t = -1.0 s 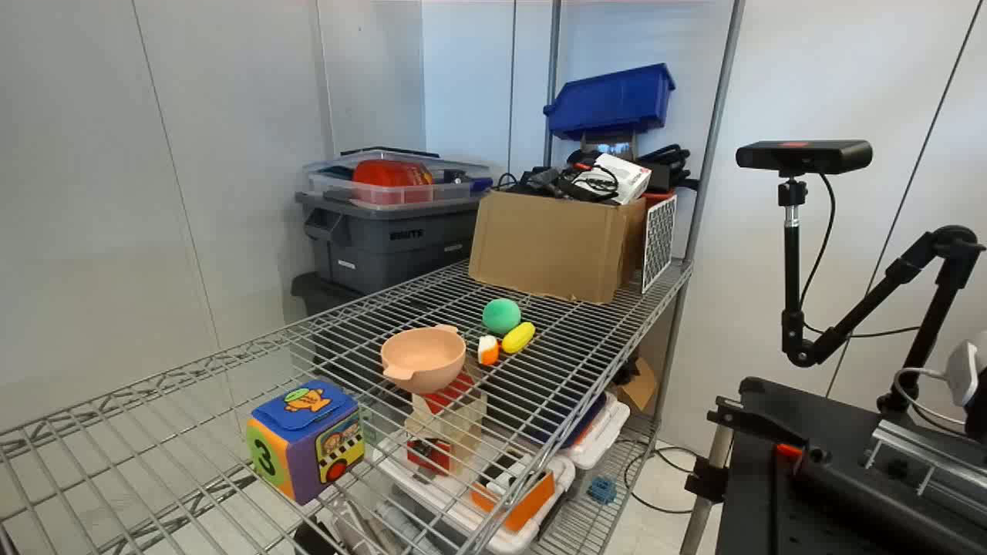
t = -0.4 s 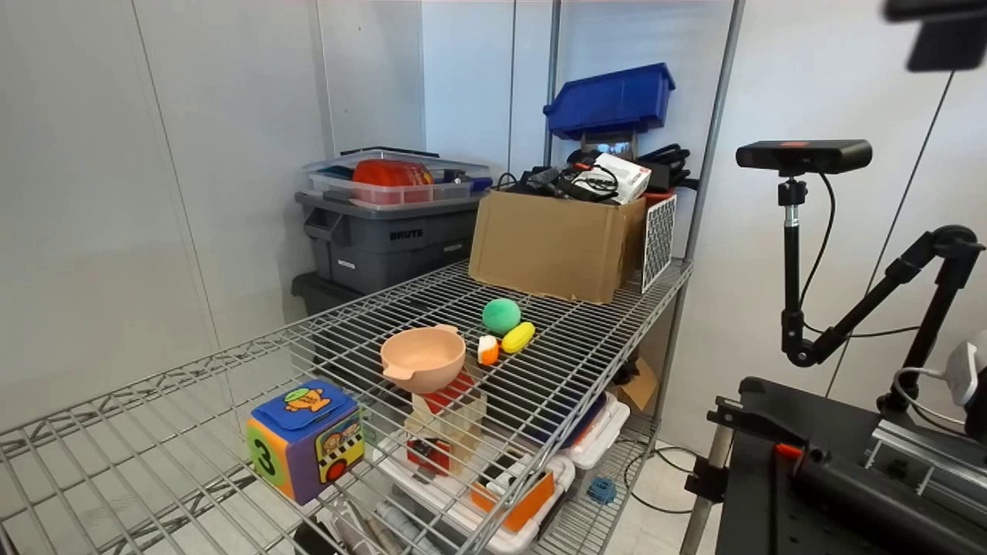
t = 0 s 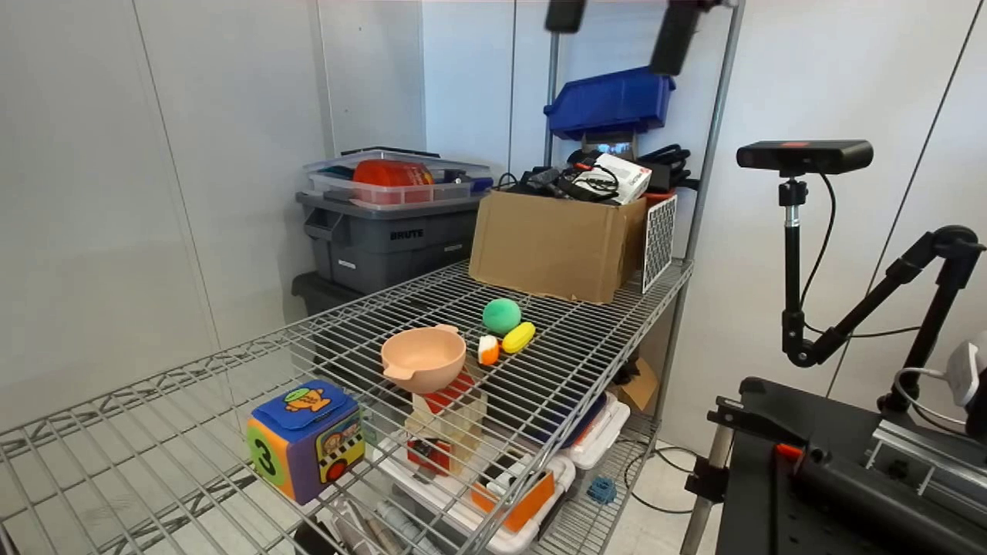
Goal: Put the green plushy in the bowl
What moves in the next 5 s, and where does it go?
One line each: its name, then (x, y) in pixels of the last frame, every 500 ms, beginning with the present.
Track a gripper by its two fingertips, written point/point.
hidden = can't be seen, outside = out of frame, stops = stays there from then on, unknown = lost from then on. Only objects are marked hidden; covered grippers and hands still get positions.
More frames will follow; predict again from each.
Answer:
green plush ball: (501, 316) (501, 316) (501, 316) (501, 316) (501, 316) (497, 315) (487, 315) (480, 315) (471, 317) (449, 297) (412, 282)
gripper: (653, 75)/(560, 40) (552, 157)/(481, 146) (564, 187)/(510, 177) (573, 238)/(527, 231) (567, 285)/(524, 280) (540, 306)/(498, 300) (510, 312)/(469, 303) (488, 319)/(466, 313) (473, 319)/(467, 317) (448, 300)/(442, 299) (408, 272)/(400, 272)

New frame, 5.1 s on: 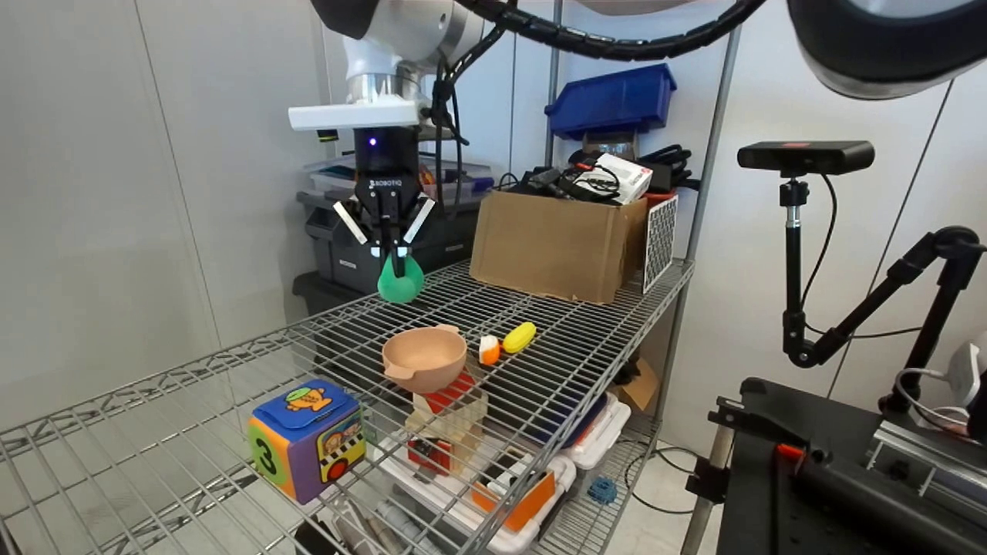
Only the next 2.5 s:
green plush ball: (401, 279) (431, 305) (445, 326) (434, 337) (420, 346) (412, 351)
gripper: (399, 277)/(391, 277) (429, 304)/(421, 304) (446, 326)/(438, 327) (461, 321)/(421, 325) (461, 300)/(399, 305) (449, 268)/(384, 271)

